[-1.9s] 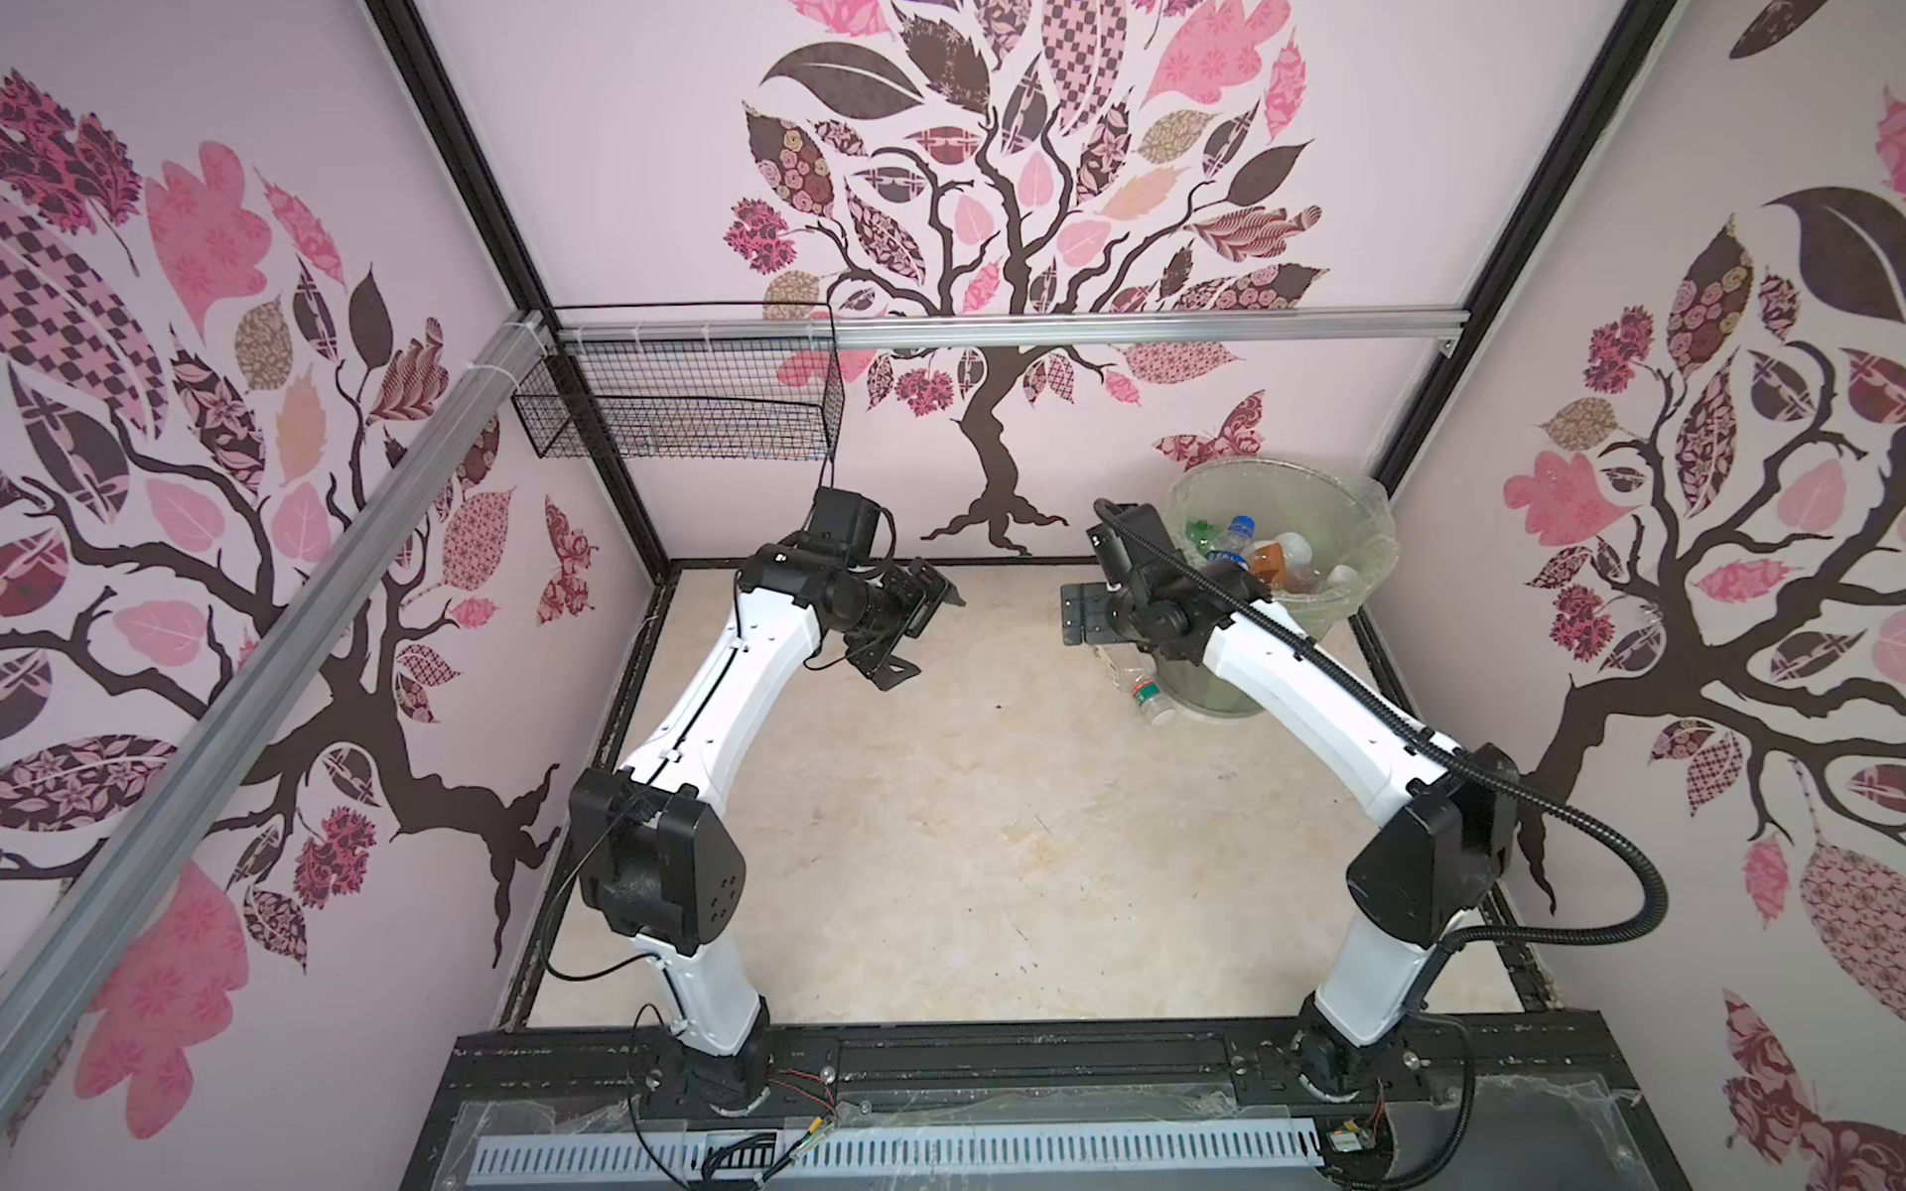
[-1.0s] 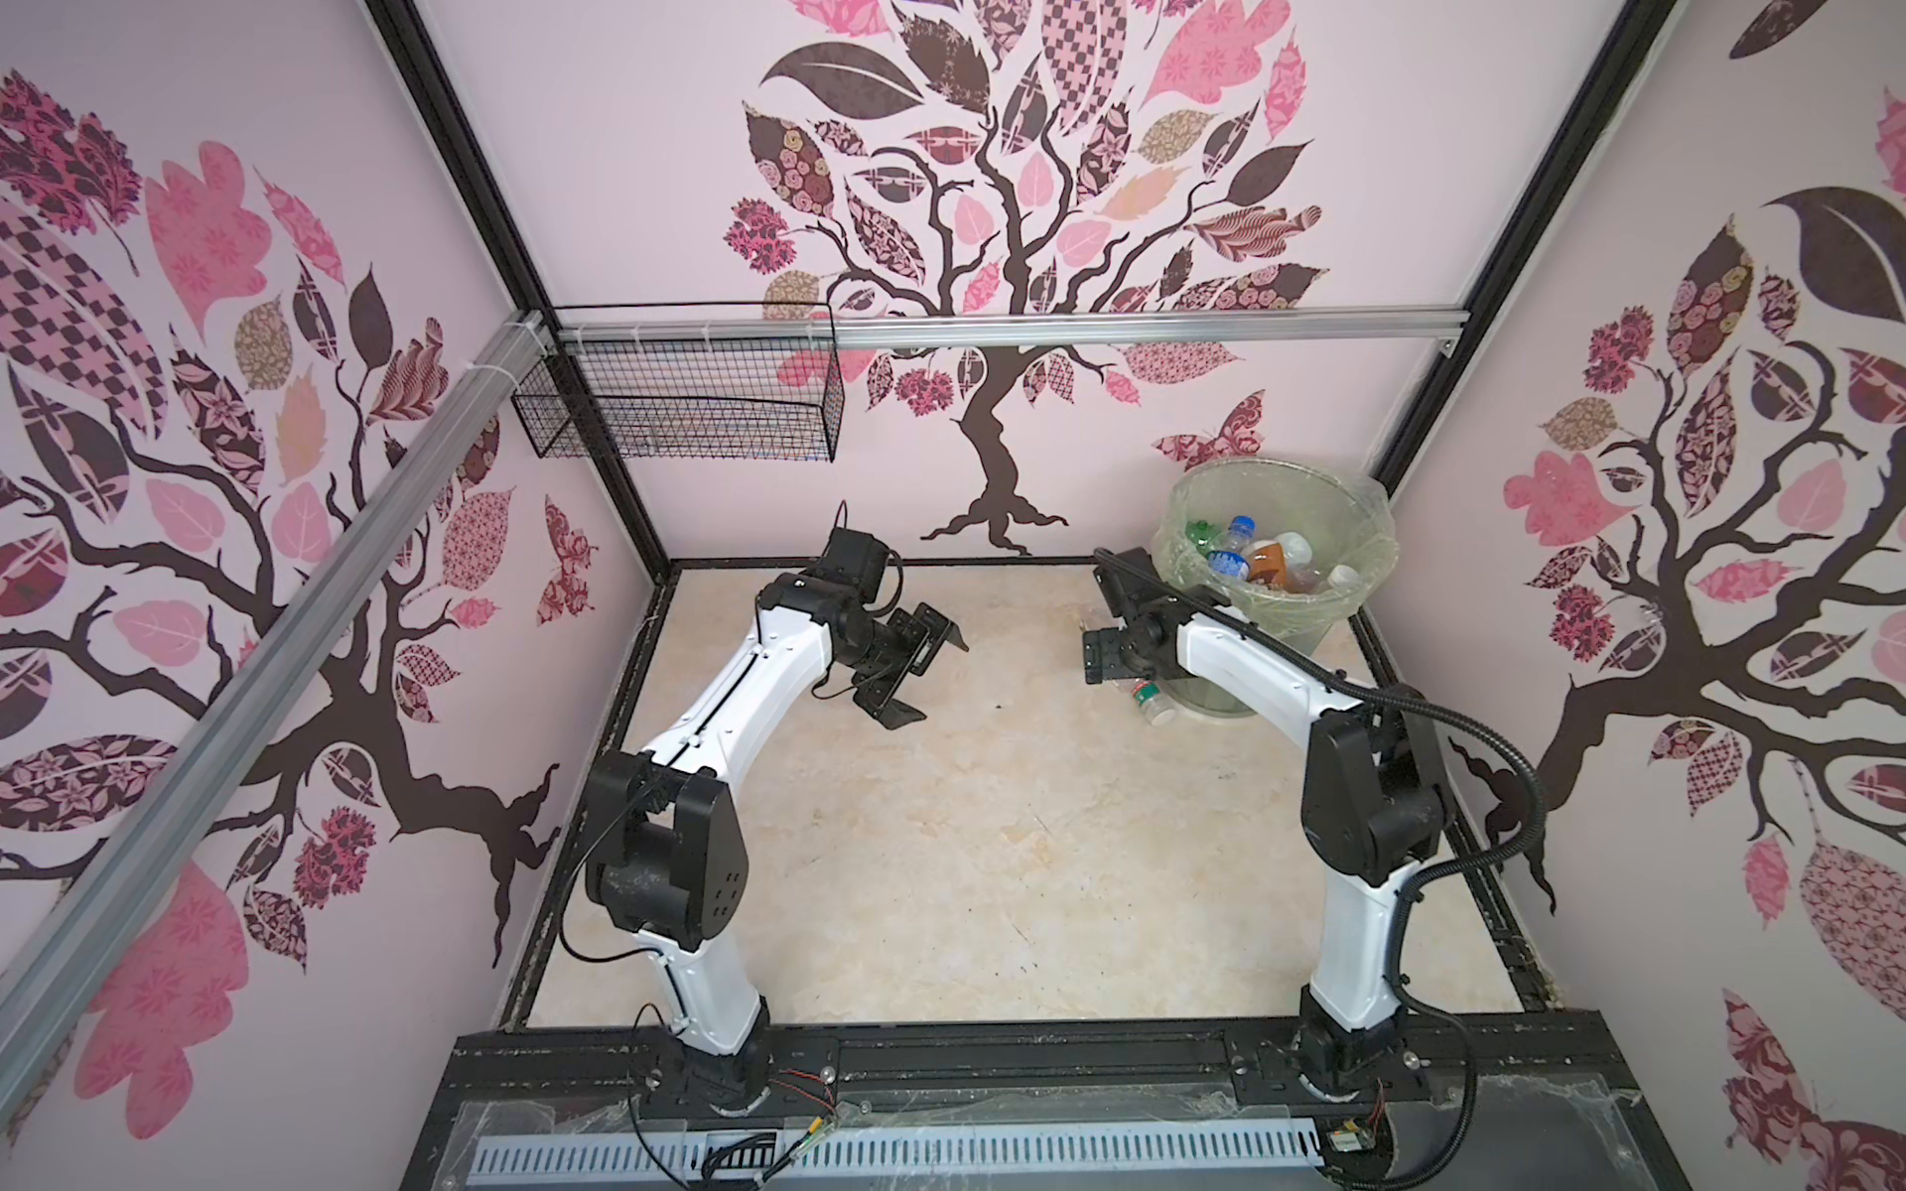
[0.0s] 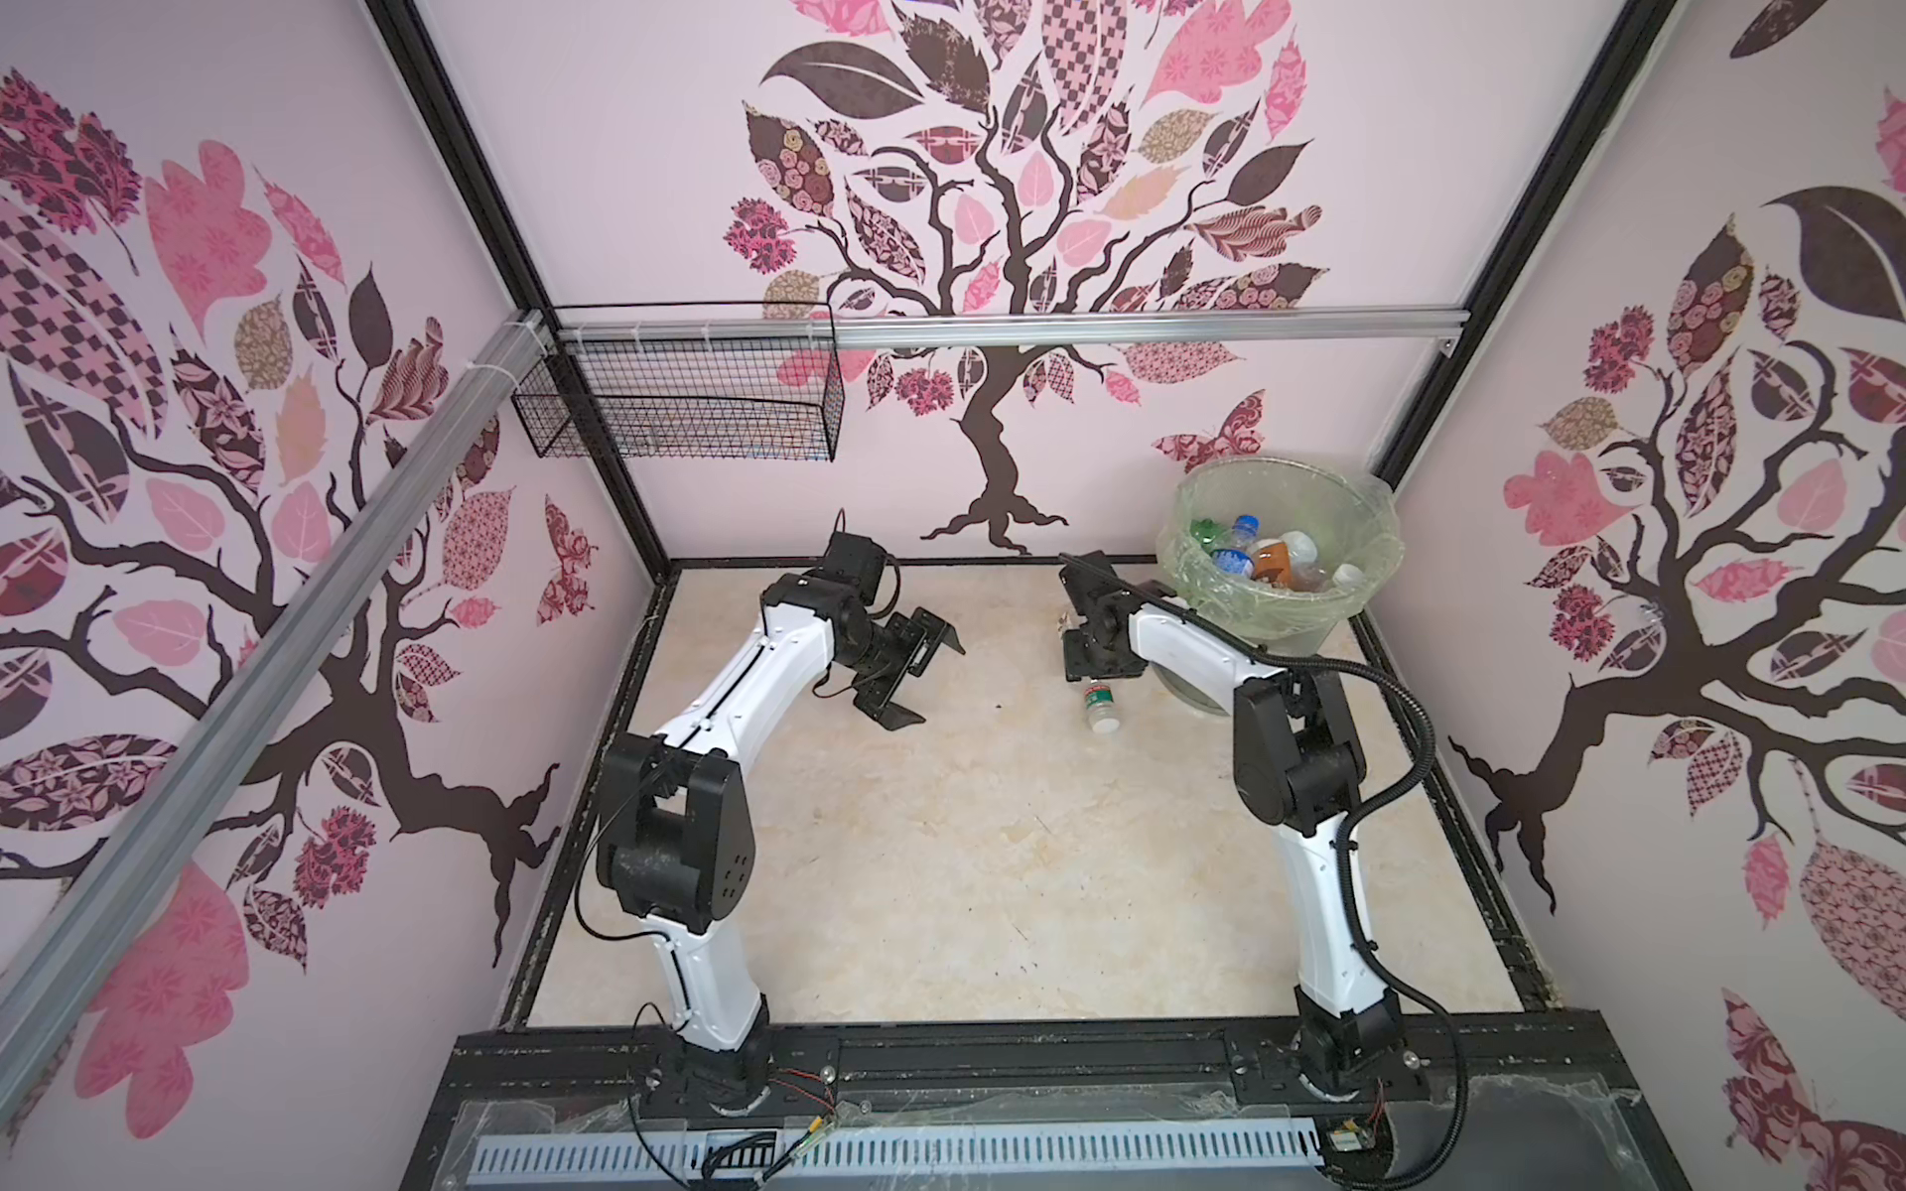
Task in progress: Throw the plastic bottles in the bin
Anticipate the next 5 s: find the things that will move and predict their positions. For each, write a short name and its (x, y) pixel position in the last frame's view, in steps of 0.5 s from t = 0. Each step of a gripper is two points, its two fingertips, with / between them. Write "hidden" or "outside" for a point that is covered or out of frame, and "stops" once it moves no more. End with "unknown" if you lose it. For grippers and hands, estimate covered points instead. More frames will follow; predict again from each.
clear plastic bottle with green label: (1096, 679) (1015, 737) (996, 769) (1001, 777) (999, 776) (992, 771) (994, 764) (1034, 613) stops
robot's left gripper: (921, 717)/(959, 653) (868, 713)/(901, 645) (862, 755)/(898, 689) (919, 747)/(976, 701) (926, 744)/(988, 715) (942, 749)/(997, 725) (953, 732)/(993, 711) (996, 595)/(1025, 561) (1007, 591)/(1034, 556) (1004, 613)/(1031, 579) (1004, 618)/(1034, 578)
robot's right gripper: (1074, 670)/(1112, 668) (994, 742)/(1038, 732) (984, 739)/(1052, 722) (1065, 707)/(1139, 700) (1081, 724)/(1157, 718) (1082, 738)/(1157, 728) (1070, 736)/(1142, 728) (1039, 680)/(1107, 679) (1048, 678)/(1112, 675) (1053, 680)/(1102, 676) (1049, 688)/(1079, 684)

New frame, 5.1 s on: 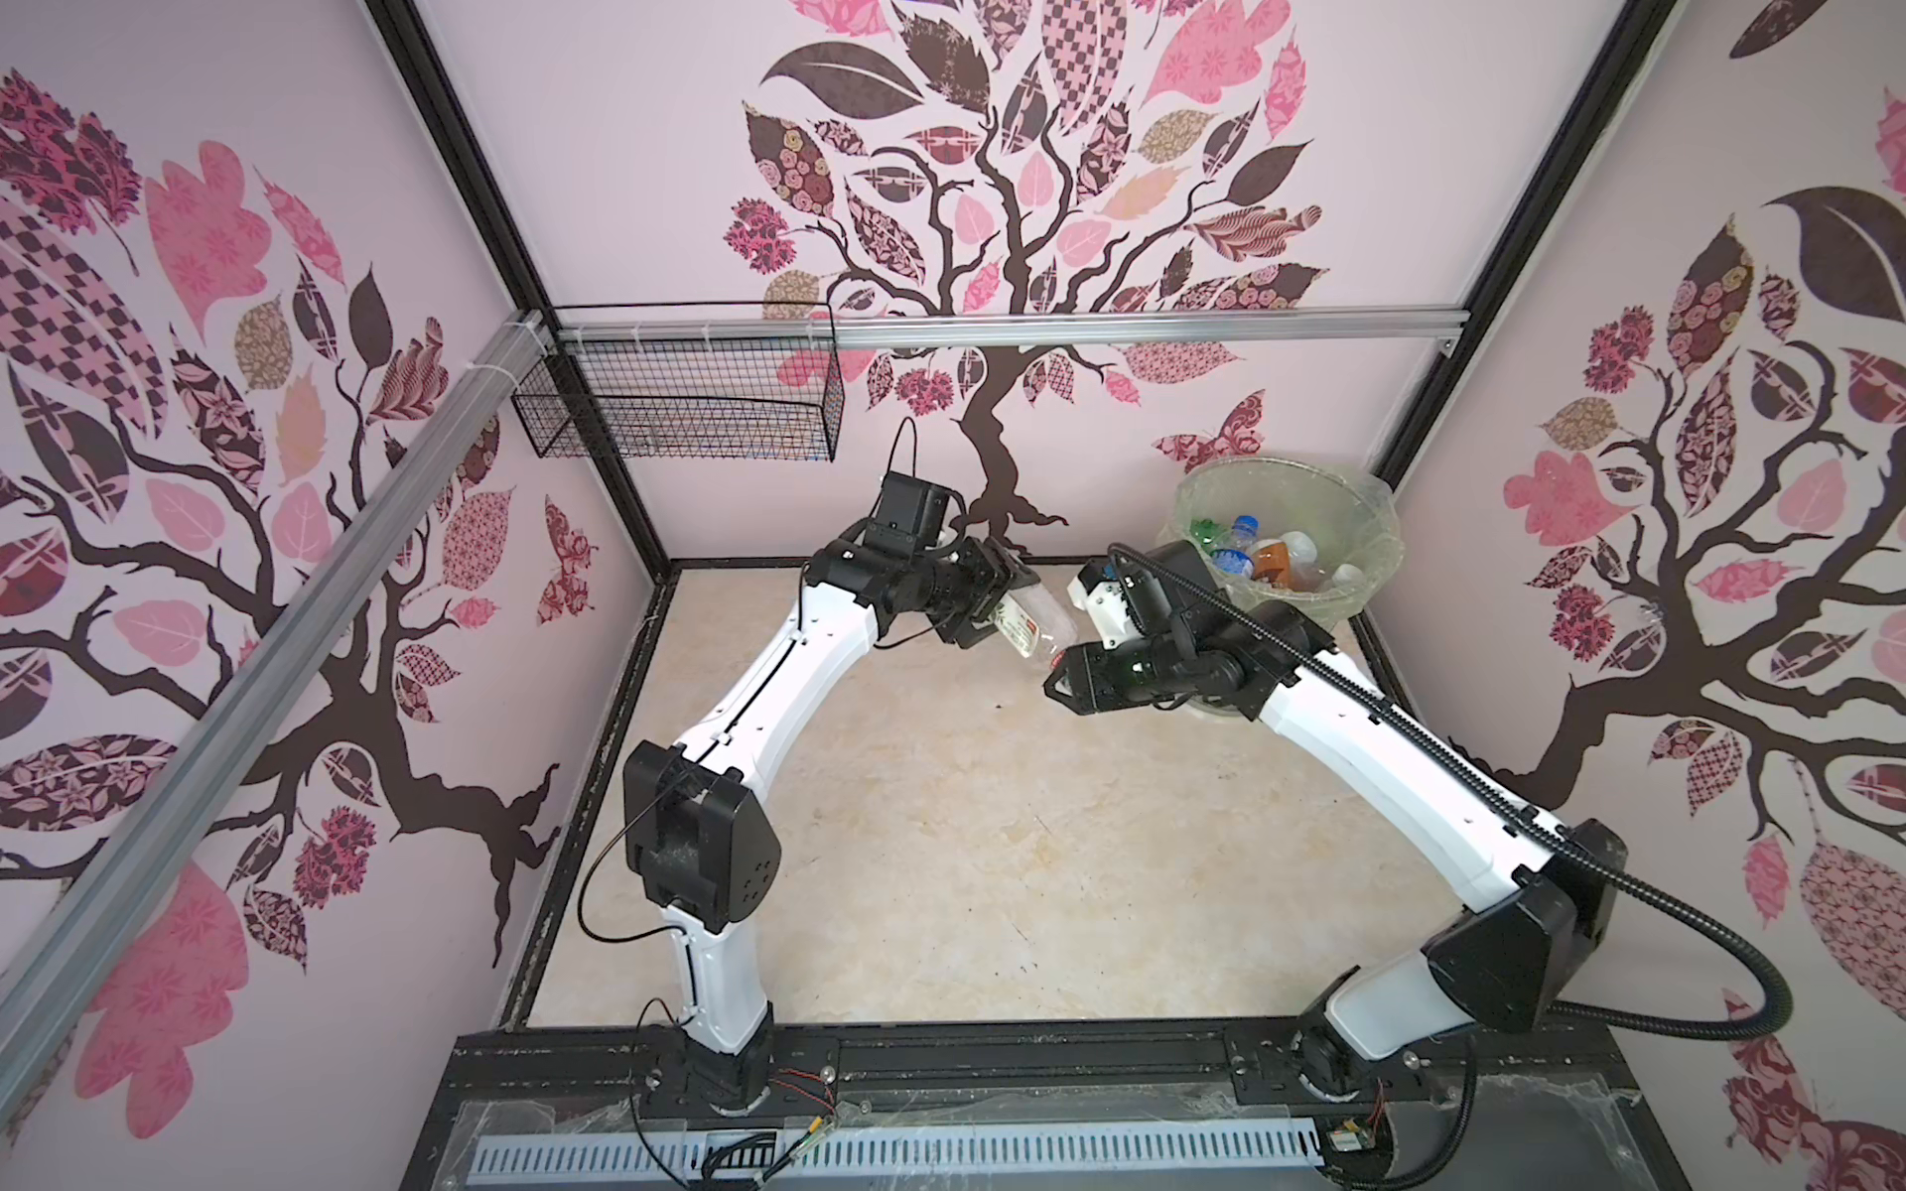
clear plastic bottle with green label: (1036, 622) (1063, 598) (1158, 453) (1316, 374) (1356, 433) (1324, 555) (1319, 560) stops
robot's left gripper: (1004, 621)/(1035, 580) (991, 617)/(1032, 553) (966, 551)/(999, 479) (967, 530)/(996, 455) (968, 532)/(997, 456) (967, 536)/(996, 461) (953, 561)/(984, 487) (943, 583)/(973, 507) (949, 591)/(979, 516) (946, 590)/(977, 516) (924, 583)/(962, 514)
robot's right gripper: (1049, 688)/(1078, 684) (1074, 669)/(1103, 668) (1152, 519)/(1184, 525) (1320, 409)/(1359, 420) (1268, 517)/(1348, 536) (1281, 474)/(1369, 502) (1262, 490)/(1347, 518) (1305, 452)/(1375, 494) (1254, 471)/(1311, 513) (1251, 463)/(1308, 505) (1177, 443)/(1238, 476)

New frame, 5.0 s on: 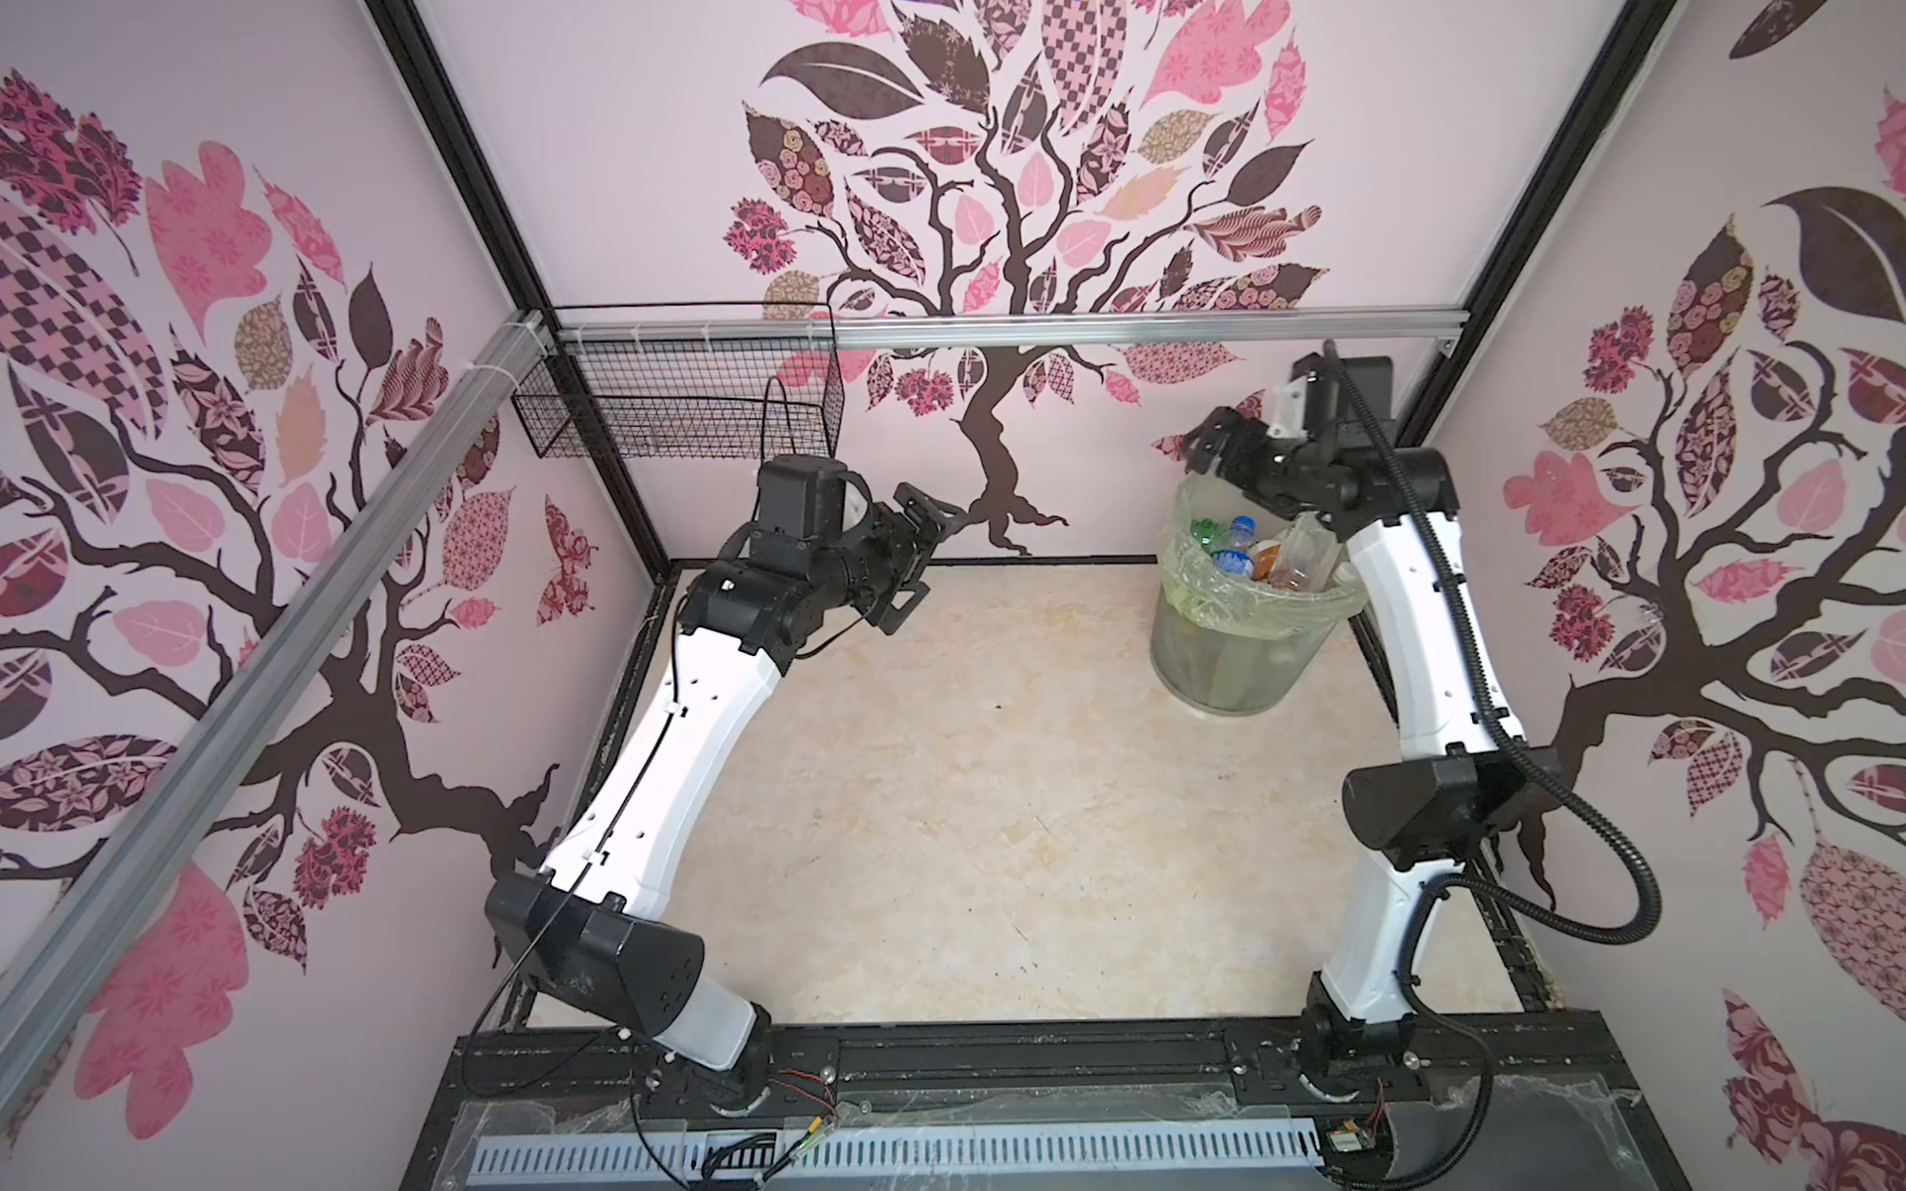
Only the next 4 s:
robot's left gripper: (924, 583)/(962, 514) (760, 637)/(833, 599) (649, 799)/(726, 759) (668, 764)/(741, 732) (680, 757)/(750, 727) (709, 724)/(780, 705) stops
robot's right gripper: (1176, 443)/(1238, 476) (1037, 676)/(1101, 674) (1167, 731)/(1244, 728) (1235, 745)/(1314, 756) (1216, 701)/(1291, 711) stops

